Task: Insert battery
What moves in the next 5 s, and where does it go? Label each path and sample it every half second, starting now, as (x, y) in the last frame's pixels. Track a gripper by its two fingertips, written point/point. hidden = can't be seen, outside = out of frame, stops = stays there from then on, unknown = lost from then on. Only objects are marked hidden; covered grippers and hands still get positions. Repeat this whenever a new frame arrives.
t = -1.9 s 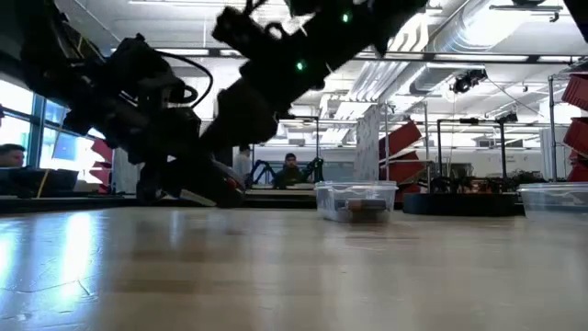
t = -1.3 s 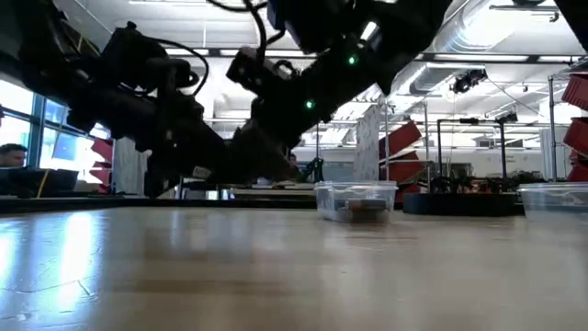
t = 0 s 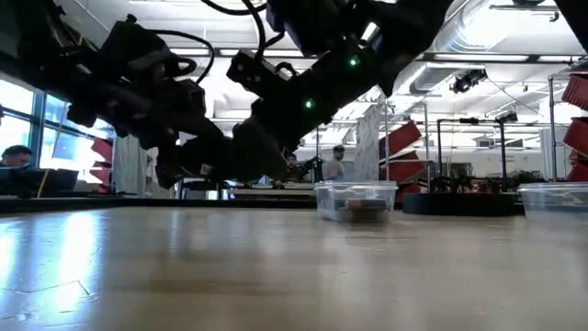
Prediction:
black computer mouse: (219, 158) (231, 173) (247, 193) (268, 204) (275, 207) stops
clear plastic battery tub: (356, 201) (356, 201) (356, 201) (365, 202) (376, 202) stops
left gripper: (225, 164)/(224, 139) (216, 103)/(221, 84) (202, 45)/(206, 26) (195, 26)/(194, 6) (193, 22)/(192, 3) (185, 9)/(183, 1) (179, 0)/(176, 0) outside outside outside outside
right gripper: (225, 179)/(220, 160) (232, 191)/(231, 170) (245, 208)/(247, 188) (261, 218)/(271, 204) (281, 214)/(282, 200) (360, 171)/(341, 156) (416, 141)/(383, 125) outside outside outside outside

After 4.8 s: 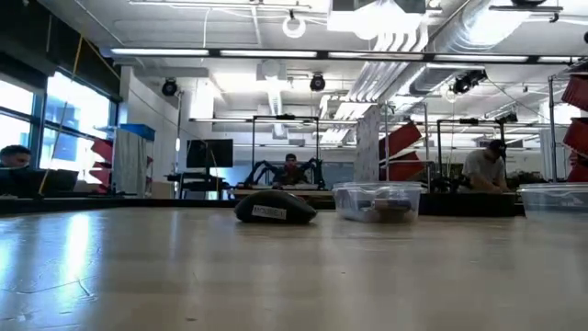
black TV remote: hidden (562, 51) (461, 32) (385, 15) (359, 19) (349, 24) (344, 29) (339, 33) (341, 32) stops
left gripper: outside outside (296, 0)/(294, 0) (335, 18)/(334, 10) (367, 40)/(369, 31) (370, 48)/(378, 34) (369, 52)/(383, 33) (368, 56)/(387, 32) (359, 41)/(366, 23) (352, 31)/(349, 17) (351, 40)/(348, 28)
right gripper: outside (562, 60)/(537, 46) (466, 29)/(440, 23) (396, 5)/(367, 3) (371, 11)/(342, 6) (362, 17)/(334, 11) (357, 22)/(329, 16) (353, 28)/(325, 20) (354, 19)/(326, 14) (356, 13)/(328, 8) (358, 13)/(329, 8)

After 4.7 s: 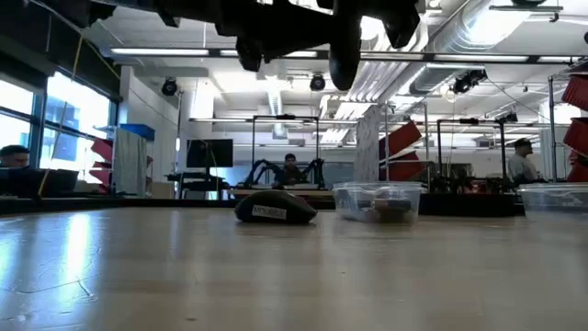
black TV remote: (345, 33) (344, 32) (343, 34) (357, 35) (363, 35) (357, 32) (350, 28) (335, 26) (317, 23) (294, 7) (300, 6)
left gripper: (353, 35)/(349, 20) (349, 44)/(347, 33) (324, 23)/(323, 14) (337, 31)/(335, 22) (342, 34)/(340, 26) (331, 31)/(329, 23) (345, 43)/(343, 33) (337, 44)/(336, 31) (323, 42)/(321, 25) (301, 23)/(300, 6) (307, 21)/(303, 5)
right gripper: (358, 14)/(329, 8) (357, 13)/(329, 7) (356, 15)/(327, 9) (370, 17)/(339, 12) (376, 18)/(344, 13) (370, 15)/(338, 8) (363, 12)/(330, 5) (350, 9)/(320, 3) (335, 4)/(308, 1) (313, 7)/(287, 0) (315, 10)/(289, 0)

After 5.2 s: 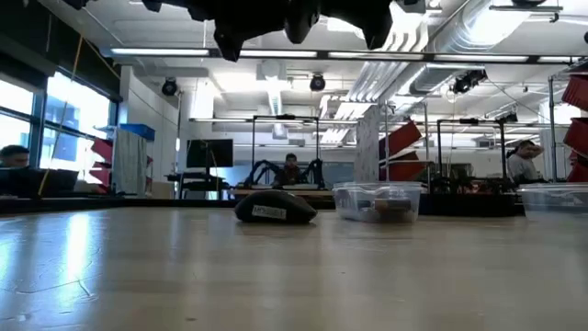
black TV remote: (302, 6) (302, 4) (301, 2) (293, 3) (318, 47) (476, 213) (489, 221) (487, 220) (475, 214) (455, 198) (439, 180)
left gripper: (309, 20)/(305, 5) (306, 15)/(303, 3) (303, 10)/(300, 1) (294, 10)/(292, 2) (278, 22)/(276, 10) (276, 55)/(277, 43) (286, 104)/(290, 94) (320, 141)/(329, 129) (363, 155)/(373, 145) (401, 181)/(408, 168) (404, 192)/(411, 169)
right gripper: (316, 11)/(289, 0) (316, 6)/(289, 0) (317, 2)/(289, 0) (315, 0)/(290, 0) (312, 7)/(297, 5) (342, 58)/(339, 51) (455, 176)/(450, 168) (485, 228)/(476, 213) (468, 223)/(459, 206) (446, 209)/(436, 191) (423, 190)/(410, 173)

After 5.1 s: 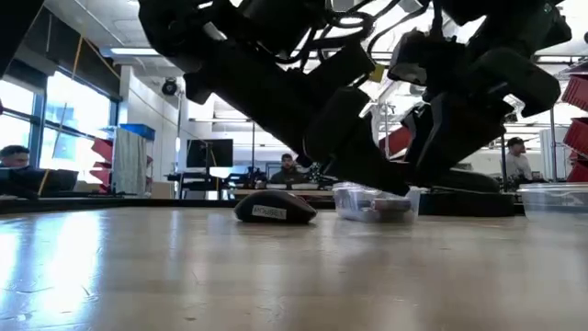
black TV remote: (435, 177) (428, 173) (421, 169) (413, 165) (422, 157) (418, 155) (414, 153) (412, 152) (408, 152) (400, 155) (386, 168)
left gripper: (404, 194)/(412, 169) (398, 189)/(407, 165) (391, 184)/(403, 162) (385, 178)/(399, 158) (395, 164)/(406, 149) (390, 169)/(400, 149) (386, 169)/(397, 147) (386, 168)/(396, 147) (382, 174)/(392, 150) (375, 183)/(383, 158) (360, 201)/(360, 173)
right gripper: (419, 187)/(405, 169) (427, 188)/(410, 176) (434, 189)/(414, 182) (442, 190)/(419, 188) (438, 191)/(417, 188) (431, 189)/(411, 185) (426, 186)/(407, 182) (424, 185)/(405, 181) (423, 183)/(403, 180) (421, 184)/(401, 182) (415, 199)/(395, 195)

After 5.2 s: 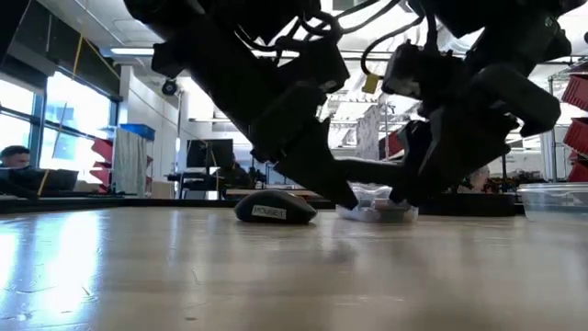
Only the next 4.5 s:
black TV remote: (380, 174) (368, 186) (356, 198) (348, 206) (354, 198) (363, 188) (374, 179) (374, 179) (376, 172) (380, 165)
left gripper: (354, 208)/(351, 179) (345, 216)/(341, 186) (336, 224)/(331, 192) (332, 228)/(326, 196) (347, 217)/(341, 189) (361, 202)/(355, 177) (370, 191)/(366, 166) (370, 191)/(367, 166) (374, 184)/(370, 160) (379, 177)/(375, 154)
right gripper: (413, 205)/(392, 200) (411, 201)/(390, 195) (410, 198)/(388, 189) (406, 193)/(383, 182) (389, 186)/(370, 166) (382, 179)/(365, 156) (393, 176)/(377, 157) (405, 177)/(391, 159) (401, 167)/(380, 147) (401, 161)/(375, 143)

